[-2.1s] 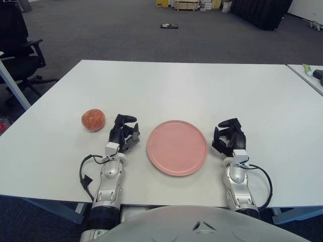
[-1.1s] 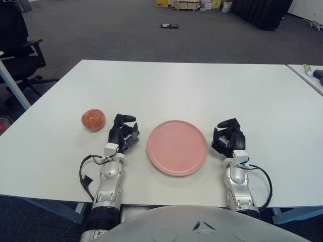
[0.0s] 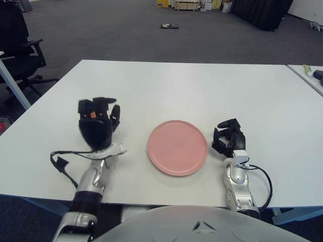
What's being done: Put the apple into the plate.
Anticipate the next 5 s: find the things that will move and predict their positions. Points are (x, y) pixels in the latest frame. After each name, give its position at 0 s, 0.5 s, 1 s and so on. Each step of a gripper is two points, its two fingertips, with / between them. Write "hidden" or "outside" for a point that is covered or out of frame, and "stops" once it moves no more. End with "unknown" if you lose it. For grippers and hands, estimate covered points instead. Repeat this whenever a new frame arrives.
red apple: (93, 120) (93, 120) (94, 119) (94, 117) (95, 115) (96, 112) (96, 112) stops
left gripper: (117, 105)/(116, 100) (109, 104)/(86, 87) (109, 109)/(79, 85) (112, 114)/(86, 87) (114, 117)/(91, 88) (113, 115)/(93, 88) (113, 115)/(95, 90) (113, 114)/(97, 93) (111, 115)/(101, 96) (110, 115)/(104, 99) (110, 116)/(107, 100)

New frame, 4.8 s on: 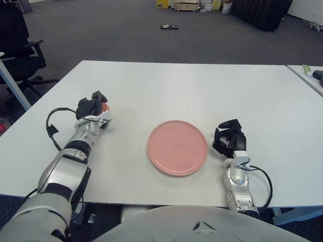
red apple: (98, 111) (98, 111) (99, 111) (100, 109) (103, 104) (110, 101) (126, 102) (151, 113) (172, 133) (179, 141) (181, 142)
left gripper: (110, 115)/(106, 100) (110, 116)/(108, 101) (111, 116)/(109, 101) (112, 115)/(111, 100) (115, 110)/(114, 95) (122, 108)/(121, 93) (137, 109)/(137, 96) (158, 123)/(161, 111) (174, 145)/(181, 133) (178, 152)/(188, 142) (182, 153)/(193, 146)

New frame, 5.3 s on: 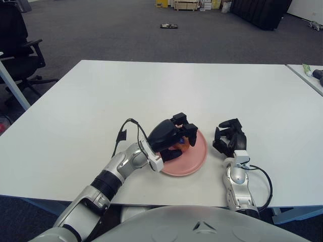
red apple: (179, 142) (178, 141) (176, 134) (169, 127) stops
left gripper: (182, 152)/(193, 145) (181, 151)/(192, 143) (181, 141)/(189, 130) (179, 127)/(184, 109) (169, 115)/(173, 95) (150, 108)/(154, 89) (136, 106)/(136, 91) (127, 112)/(127, 102) (129, 110)/(129, 103) (134, 110)/(133, 105) (139, 113)/(138, 109)

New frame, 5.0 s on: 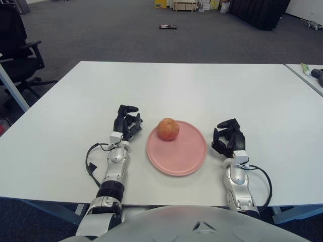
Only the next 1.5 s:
left gripper: (139, 113)/(138, 109) (138, 115)/(137, 112) (137, 118)/(136, 114) (136, 119)/(135, 116)

